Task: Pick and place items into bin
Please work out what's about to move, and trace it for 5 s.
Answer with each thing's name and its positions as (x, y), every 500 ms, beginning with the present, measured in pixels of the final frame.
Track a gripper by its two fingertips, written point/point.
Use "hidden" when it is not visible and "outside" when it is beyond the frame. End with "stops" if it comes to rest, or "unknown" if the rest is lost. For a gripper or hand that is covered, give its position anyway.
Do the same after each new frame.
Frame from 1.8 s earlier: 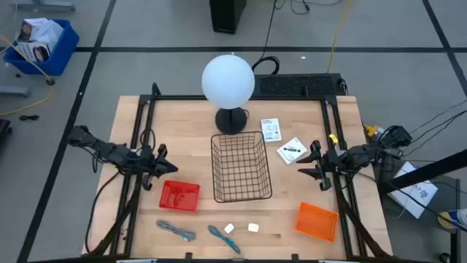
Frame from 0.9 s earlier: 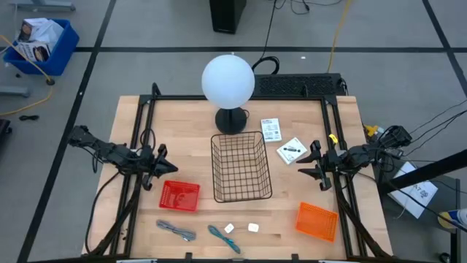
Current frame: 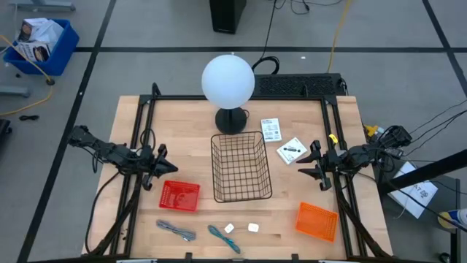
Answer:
robot's left gripper: (178, 169)/(177, 170) (178, 169)/(177, 170) (178, 169)/(177, 170) (178, 169)/(177, 170) (178, 169)/(177, 170) (178, 169)/(177, 170) (178, 169)/(178, 169) (177, 163)/(177, 164) (177, 162)/(177, 163) (178, 175)/(177, 176) (190, 190)/(188, 197)
robot's right gripper: (298, 170)/(296, 163) (298, 170)/(296, 163) (298, 170)/(296, 163) (298, 170)/(296, 163) (298, 170)/(296, 163) (309, 162)/(306, 156) (299, 165)/(297, 159) (275, 178)/(274, 170) (256, 191)/(255, 183) stops

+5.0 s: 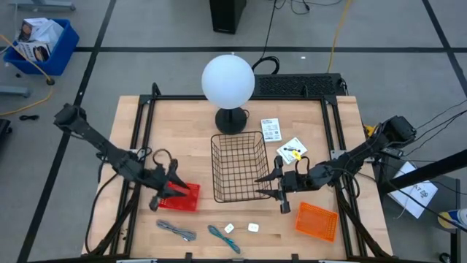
teal bundled cable: (224, 239) (224, 239) (224, 239) (224, 239) (224, 239) (224, 239) (225, 232) (219, 230) (204, 215) (188, 198) (182, 193)
robot's left gripper: (190, 190)/(188, 197) (200, 213)/(198, 220) (208, 212)/(205, 225) (211, 216)/(208, 229) (215, 223)/(212, 235) (219, 224)/(215, 236) (217, 228)/(216, 231) (209, 229)/(209, 230) (197, 222)/(197, 222) (177, 197)/(177, 198) (167, 192)/(168, 194)
robot's right gripper: (256, 190)/(255, 182) (266, 184)/(265, 177) (273, 180)/(272, 172) stops

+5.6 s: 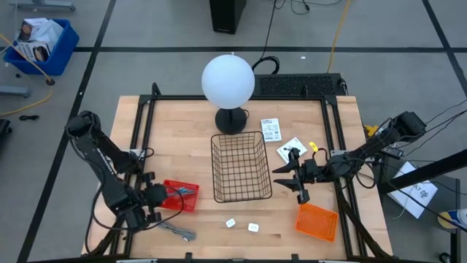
grey bundled cable: (177, 230) (177, 230) (177, 230) (177, 230) (177, 230) (177, 230) (177, 230) (177, 229) (176, 222) (178, 205) (179, 192)
robot's left gripper: (167, 194)/(167, 196) (169, 192)/(170, 196) (171, 194)/(172, 204) (176, 218)/(174, 229) (178, 227)/(176, 238) (179, 227)/(178, 237) (180, 228)/(179, 234) (179, 231)/(179, 234) (178, 221)/(178, 223) (179, 195)/(179, 197) (178, 192)/(178, 193)

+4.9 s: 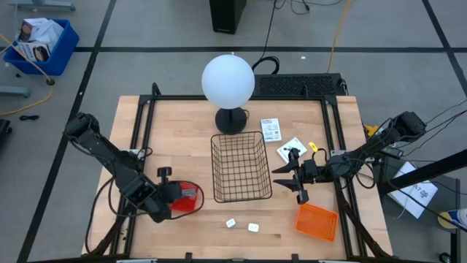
robot's left gripper: (178, 192)/(178, 193) (179, 192)/(179, 196) (180, 190)/(180, 194) (180, 191)/(181, 194) (193, 198)/(193, 204) (199, 197)/(198, 213) (200, 199)/(198, 215) (202, 201)/(200, 217) stops
robot's right gripper: (274, 180)/(272, 172) (274, 180)/(272, 172) (274, 180)/(272, 172) (274, 180)/(272, 173) (273, 187)/(271, 179) (259, 209)/(259, 200) (258, 235)/(257, 218) (257, 239)/(257, 225) (256, 236)/(257, 223) (254, 233)/(255, 222) (252, 233)/(253, 227)

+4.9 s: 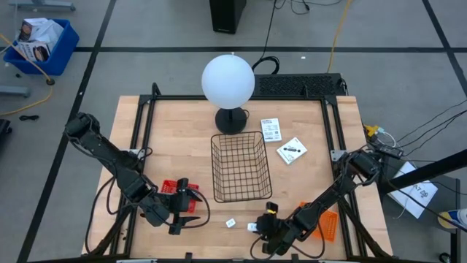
white charger cube: (252, 227) (247, 229) (247, 211) (241, 178) (236, 148) (234, 151) (231, 156) (233, 157) (235, 159) stops
robot's right gripper: (254, 231)/(255, 225) (248, 233)/(248, 226) (247, 213)/(247, 206) (238, 170)/(239, 163) (236, 152)/(238, 147) (236, 155)/(238, 151) (234, 160)/(236, 155) (237, 162)/(239, 158) (237, 162)/(239, 157) (239, 166)/(241, 160) (237, 166)/(240, 159)

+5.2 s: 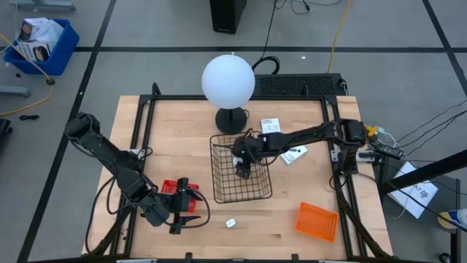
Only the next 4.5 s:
robot's right gripper: (236, 166)/(239, 157) (232, 167)/(234, 156) (236, 198)/(235, 184) (237, 219)/(236, 205) (234, 240)/(232, 225) (233, 237)/(230, 224) (230, 234)/(228, 221) (236, 236)/(233, 223) (234, 228)/(232, 215) (233, 228)/(231, 216)

